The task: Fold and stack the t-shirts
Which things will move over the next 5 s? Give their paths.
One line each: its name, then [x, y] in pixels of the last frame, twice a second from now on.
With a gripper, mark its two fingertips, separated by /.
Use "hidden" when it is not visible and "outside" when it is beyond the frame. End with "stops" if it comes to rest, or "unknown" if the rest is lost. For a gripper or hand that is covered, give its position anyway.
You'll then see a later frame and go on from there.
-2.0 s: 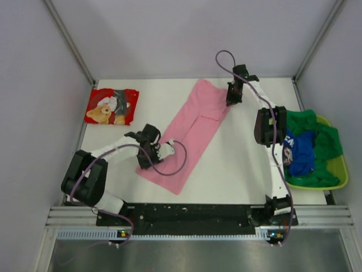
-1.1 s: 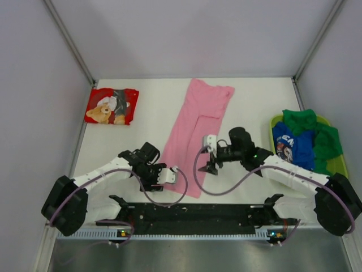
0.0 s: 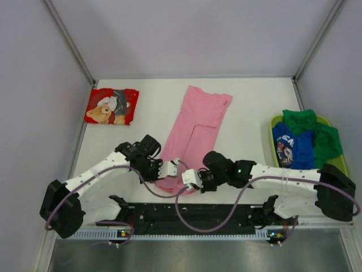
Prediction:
pink t-shirt: [195, 139] [196, 128] [197, 126] [198, 124] [200, 122] [198, 127] [193, 144] [192, 154] [192, 148] [195, 140] [198, 134]
robot's left gripper: [154, 182]/[154, 182] [170, 135]/[170, 135] [174, 124]/[174, 124] [170, 94]/[175, 103] [169, 132]/[169, 144] [168, 145]/[167, 150] [162, 159]/[162, 159] [158, 165]/[158, 165] [175, 120]/[175, 120] [183, 111]/[183, 111] [178, 98]/[184, 106]
robot's right gripper: [196, 188]/[196, 187] [211, 146]/[211, 145] [215, 132]/[215, 131] [222, 124]/[228, 120] [204, 160]/[208, 145] [208, 163]/[208, 161] [206, 174]/[206, 173] [210, 179]/[210, 178] [222, 141]/[222, 140] [227, 134]/[227, 134] [232, 124]/[236, 122]

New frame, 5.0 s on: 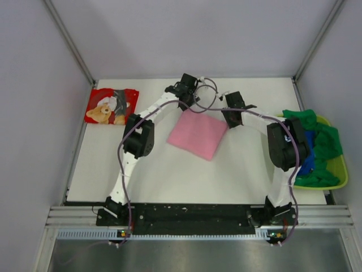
pink t-shirt: [198, 134] [198, 134] [200, 131] [201, 130] [190, 128] [142, 110] [121, 101] [109, 98] stops
robot's left gripper: [179, 98]/[184, 106] [179, 100]/[185, 106] [176, 111]/[184, 115] [182, 119]/[189, 120] [177, 118]/[177, 118] [130, 92]/[130, 92] [108, 81]/[108, 81] [95, 78]/[96, 79] [84, 98]/[94, 102] [117, 110]/[123, 116] [114, 115]/[118, 118]
robot's right gripper: [232, 124]/[236, 122] [223, 119]/[225, 119] [223, 117]/[225, 117] [220, 115]/[234, 115] [227, 111]/[247, 110] [232, 115]/[252, 112] [233, 116]/[254, 112] [234, 116]/[255, 112] [233, 117]/[253, 112] [232, 117]/[252, 113] [231, 120]/[251, 115]

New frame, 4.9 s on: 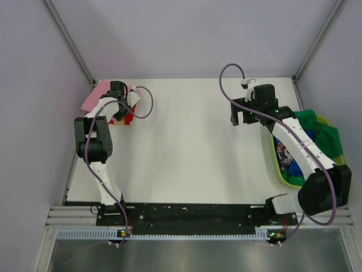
pink t-shirt: [110, 99] [110, 99] [112, 99] [120, 105] [121, 106] [121, 105] [121, 103] stops
red teddy bear t-shirt: [111, 107] [111, 107] [113, 107] [118, 113] [120, 114] [119, 113] [118, 111] stops
robot's left gripper: [114, 115]/[118, 119] [116, 119]/[116, 119] [118, 111]/[118, 111] [133, 117]/[133, 117] [142, 125]/[147, 129] [107, 120]/[111, 121] [106, 125]/[109, 126] [102, 132]/[116, 135] [122, 150]/[137, 157] [118, 141]/[135, 146] [117, 140]/[134, 144]
robot's right gripper: [232, 119]/[252, 115] [231, 120]/[251, 115] [231, 120]/[251, 115] [231, 120]/[251, 115] [228, 122]/[246, 116] [227, 123]/[246, 117] [227, 123]/[246, 117] [230, 129]/[249, 124] [239, 138]/[259, 138] [243, 144]/[263, 145] [243, 141]/[264, 142]

